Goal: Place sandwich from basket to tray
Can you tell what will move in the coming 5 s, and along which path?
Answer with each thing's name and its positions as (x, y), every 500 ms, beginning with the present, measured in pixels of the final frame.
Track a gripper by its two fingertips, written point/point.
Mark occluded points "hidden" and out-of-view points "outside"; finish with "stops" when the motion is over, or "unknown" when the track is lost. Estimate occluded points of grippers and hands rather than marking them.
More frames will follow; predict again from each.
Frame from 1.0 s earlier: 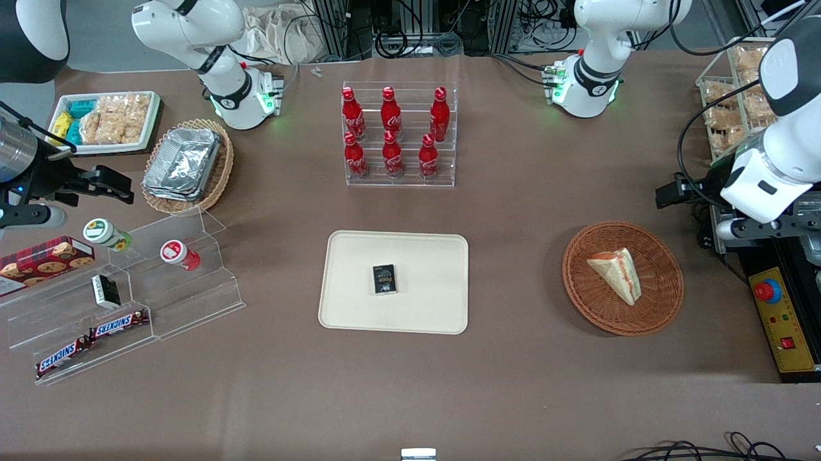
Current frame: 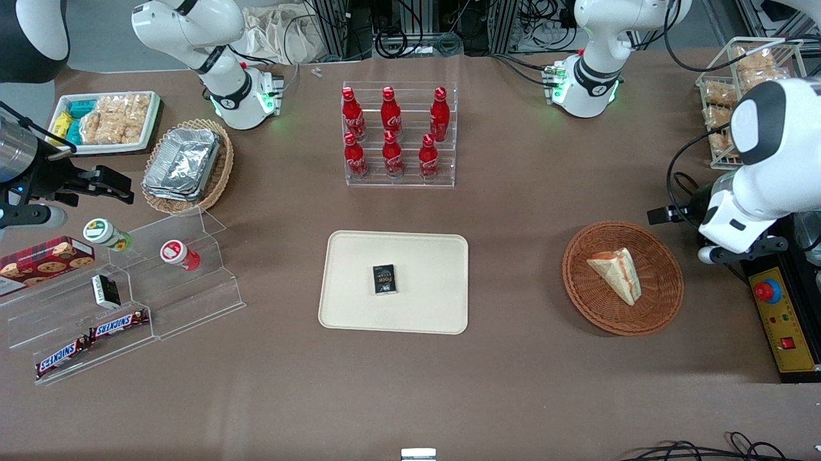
wrapped triangular sandwich: (617, 273) (617, 273) (617, 273) (617, 273) (623, 265) (630, 258) (633, 250) (626, 242) (609, 238) (552, 252) (495, 265)
right gripper: (695, 250)/(698, 262) (671, 261)/(676, 265) (646, 272)/(654, 268) (622, 283)/(632, 271) (625, 275)/(635, 263) (630, 266)/(639, 255) (632, 258)/(641, 247) (624, 248)/(635, 238) (604, 243)/(617, 235) (546, 255)/(560, 250) (488, 267)/(503, 266)

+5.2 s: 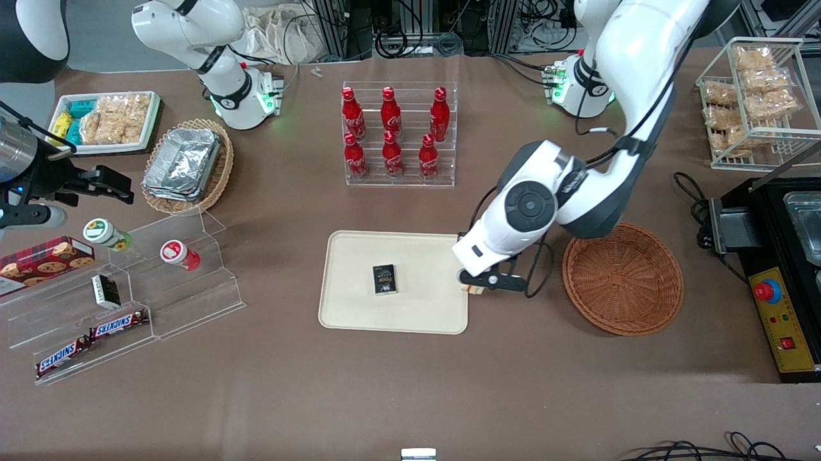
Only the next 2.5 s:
wrapped triangular sandwich: (473, 270) hidden hidden hidden hidden (452, 273)
right gripper: (466, 271)/(481, 271) (447, 271)/(462, 271) (443, 273)/(460, 273) (461, 271)/(482, 271) (510, 267)/(532, 267) (558, 264)/(581, 264)

